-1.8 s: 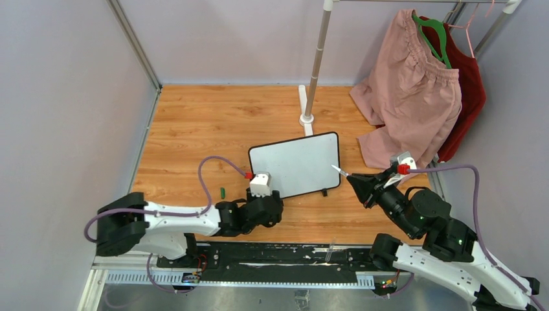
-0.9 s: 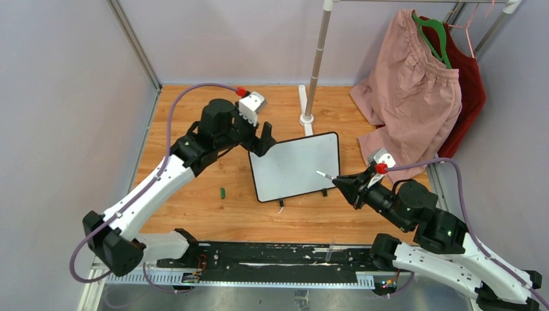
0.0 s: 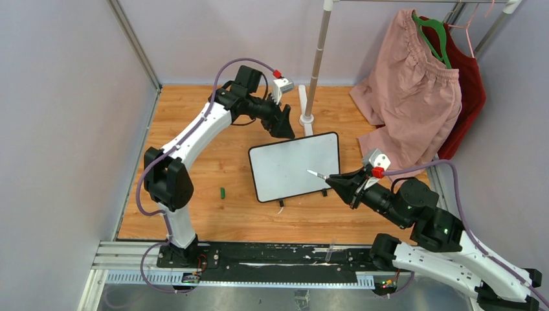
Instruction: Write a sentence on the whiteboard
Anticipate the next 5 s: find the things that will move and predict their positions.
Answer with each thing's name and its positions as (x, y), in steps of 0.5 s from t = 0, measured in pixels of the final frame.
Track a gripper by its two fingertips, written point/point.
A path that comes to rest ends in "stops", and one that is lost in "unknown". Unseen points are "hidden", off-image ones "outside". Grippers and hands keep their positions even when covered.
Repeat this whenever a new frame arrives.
white marker pen: (323, 177) (316, 177) (314, 176) (313, 176) (311, 176) (308, 173) (300, 171) (291, 169) (281, 167) (274, 166) (272, 164)
robot's left gripper: (287, 125)/(295, 136) (291, 133)/(295, 139) (293, 140)/(296, 144) (295, 144)/(296, 146) stops
robot's right gripper: (326, 178)/(328, 176) (318, 178)/(320, 175) (315, 177)/(317, 174) (315, 177)/(317, 174) (314, 178)/(316, 175) (310, 172)/(312, 170) (304, 171)/(306, 169) (292, 168)/(294, 166) (281, 168)/(283, 166) (274, 166)/(276, 164) (272, 164)/(274, 162)

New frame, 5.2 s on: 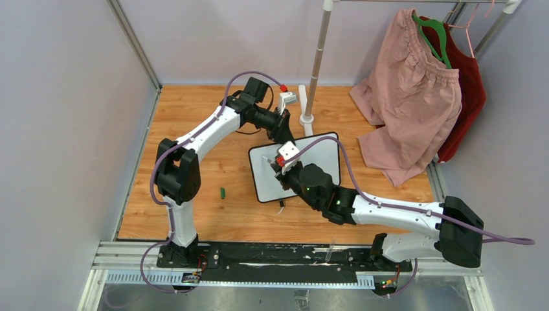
white marker pen: (271, 163) (273, 162) (275, 164) (280, 164) (280, 162) (279, 164) (277, 166) (278, 170) stops
robot's right gripper: (271, 164)/(274, 162) (273, 163)/(275, 162) (276, 165)/(278, 163) (280, 164)/(282, 162) (279, 163)/(282, 161) (280, 163)/(283, 161) (278, 164)/(281, 163) (277, 169)/(280, 168) (280, 175)/(282, 174) (284, 169)/(287, 167) (283, 168)/(285, 167)

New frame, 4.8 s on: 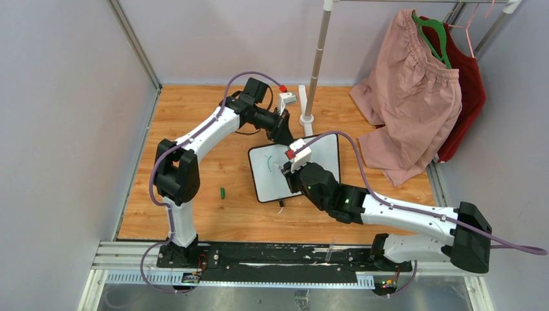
robot's right gripper: (283, 169)/(285, 167) (282, 168)/(285, 167) (285, 171)/(287, 170) (287, 170)/(289, 169) (285, 168)/(287, 166) (284, 167)/(286, 165) (281, 167)/(284, 165) (289, 160)/(292, 158) (288, 161)/(291, 159) (288, 164)/(291, 162) (289, 168)/(292, 166)

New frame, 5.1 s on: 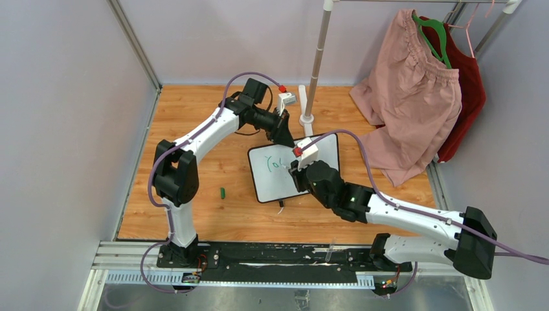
white marker pen: (289, 170) (293, 172) (294, 167) (293, 163) (301, 159) (307, 164) (309, 160) (308, 159) (305, 161) (308, 163) (312, 166)
robot's right gripper: (290, 169)/(293, 167) (294, 170)/(297, 169) (295, 165)/(298, 164) (294, 161)/(296, 160) (300, 157)/(302, 156) (307, 163)/(310, 161) (309, 158)/(312, 157) (309, 157)/(311, 156) (305, 159)/(307, 158) (307, 165)/(309, 164) (313, 164)/(315, 163)

